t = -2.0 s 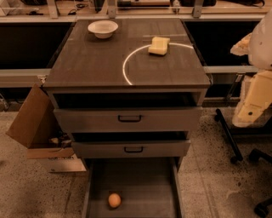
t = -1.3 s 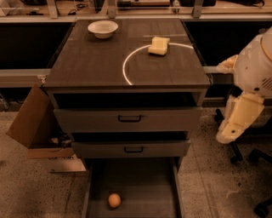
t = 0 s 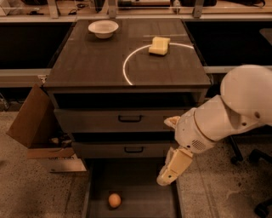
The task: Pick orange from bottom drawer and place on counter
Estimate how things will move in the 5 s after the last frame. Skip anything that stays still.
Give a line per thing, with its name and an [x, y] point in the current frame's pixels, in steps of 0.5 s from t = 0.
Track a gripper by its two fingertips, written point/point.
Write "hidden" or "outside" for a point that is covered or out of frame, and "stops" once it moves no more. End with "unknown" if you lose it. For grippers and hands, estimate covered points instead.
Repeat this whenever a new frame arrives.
robot gripper: [165, 122]/[160, 182] [152, 145]/[148, 196] [139, 168]/[136, 209] [131, 183]/[128, 216] [130, 183]/[125, 216] [133, 179]/[124, 216] [133, 177]/[123, 216] [130, 176]/[121, 215] [126, 175]/[119, 214] [122, 174]/[118, 212] [118, 174]/[116, 212]

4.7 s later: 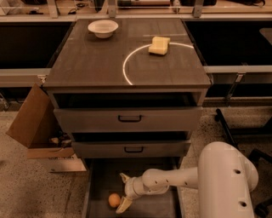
orange: [114, 200] [114, 200] [114, 200] [114, 200] [115, 199] [117, 197] [119, 195] [123, 197] [127, 198] [131, 198] [134, 195]
robot gripper: [120, 174]/[117, 212] [116, 174]/[115, 212] [114, 175]/[113, 211] [112, 176]/[111, 212] [111, 179]/[111, 210] [112, 184]/[112, 207] [113, 189]/[113, 203] [117, 190]/[118, 205] [120, 191]/[123, 207] [124, 190]/[127, 207] [126, 188]/[130, 206]

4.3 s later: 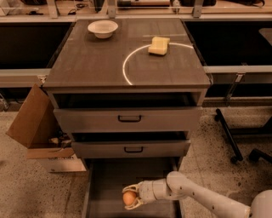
orange: [130, 198] [133, 196] [137, 194] [141, 187] [147, 172] [153, 157] [163, 142] [175, 127] [191, 105] [196, 100] [195, 88]
robot gripper: [123, 191]/[126, 208] [126, 189]/[129, 207] [128, 187]/[133, 206] [132, 181]/[137, 200] [137, 165]/[142, 185] [143, 150]/[148, 169] [154, 135]/[157, 154] [167, 119]/[169, 139] [182, 96]/[184, 118] [188, 90]/[189, 113] [187, 78]/[187, 101]

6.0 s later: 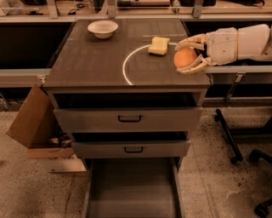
orange: [185, 58] [178, 54] [170, 50] [164, 48] [162, 51] [161, 53] [160, 54] [161, 55] [162, 53] stops
robot gripper: [175, 48]/[177, 70] [168, 44]/[169, 65] [160, 40]/[161, 59] [155, 38]/[155, 55] [154, 39]/[154, 56] [153, 40]/[152, 56] [153, 42]/[152, 57] [153, 43]/[152, 57] [155, 42]/[153, 54] [161, 38]/[154, 59] [168, 32]/[156, 66]

